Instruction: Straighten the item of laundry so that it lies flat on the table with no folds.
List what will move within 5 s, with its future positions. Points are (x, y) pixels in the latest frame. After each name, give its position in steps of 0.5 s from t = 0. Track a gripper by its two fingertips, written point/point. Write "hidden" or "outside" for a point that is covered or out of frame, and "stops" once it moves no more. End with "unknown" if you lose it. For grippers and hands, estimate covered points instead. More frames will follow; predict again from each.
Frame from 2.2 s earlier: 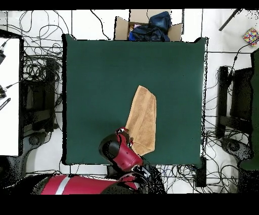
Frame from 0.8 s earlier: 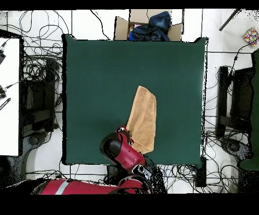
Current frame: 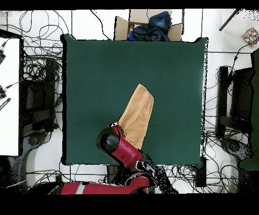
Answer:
tan towel: (134, 120) (126, 120) (120, 120) stops
gripper: (120, 129)/(120, 129) (111, 128)/(111, 128) (108, 130)/(108, 130) (107, 128)/(111, 134) (111, 128)/(115, 134) (114, 127)/(117, 133) (110, 126)/(114, 132) (107, 123)/(111, 129) (105, 122)/(109, 128) (104, 124)/(106, 128) (102, 138)/(102, 138)

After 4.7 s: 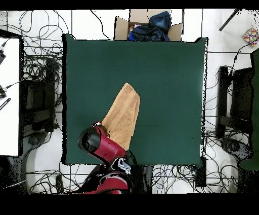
gripper: (105, 129)/(105, 129) (102, 140)/(102, 140) (108, 134)/(108, 134) (109, 133)/(109, 133) (116, 128)/(116, 128) (122, 124)/(122, 124) (120, 122)/(123, 128) (117, 123)/(119, 129) (115, 122)/(118, 128) (115, 122)/(117, 128) (110, 121)/(113, 127)

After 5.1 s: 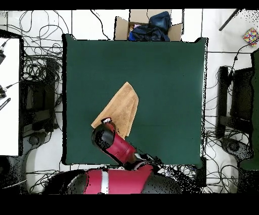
gripper: (110, 121)/(112, 127) (108, 120)/(110, 126) (108, 119)/(109, 125) (107, 124)/(109, 131) (110, 139)/(115, 145) (128, 132)/(133, 138) (145, 129)/(151, 134) (149, 128)/(154, 133) (144, 129)/(149, 133) (139, 129)/(145, 133) (131, 131)/(137, 134)

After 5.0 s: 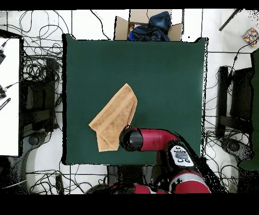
gripper: (131, 131)/(137, 134) (127, 129)/(132, 133) (125, 132)/(131, 136) (126, 132)/(132, 135) (126, 132)/(132, 135) (126, 131)/(132, 134) (128, 131)/(134, 132) (139, 126)/(145, 127) (156, 123)/(162, 124) (162, 118)/(168, 120) (162, 114)/(168, 118)

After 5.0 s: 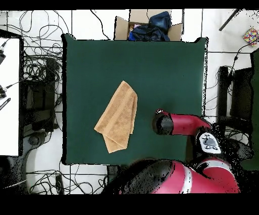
gripper: (162, 114)/(168, 118) (150, 114)/(155, 118) (145, 118)/(151, 121) (145, 118)/(151, 122) (143, 120)/(148, 124) (138, 121)/(144, 125) (138, 124)/(144, 127) (137, 130)/(144, 132) stops

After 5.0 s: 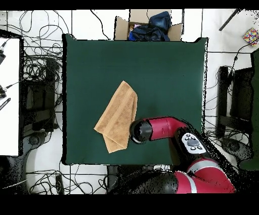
gripper: (137, 128)/(144, 131) (135, 134)/(141, 136) (131, 136)/(137, 138) (132, 136)/(138, 138) (132, 136)/(138, 139) (132, 133)/(138, 136) (132, 130)/(137, 134) (129, 133)/(135, 136) (127, 132)/(133, 135) stops

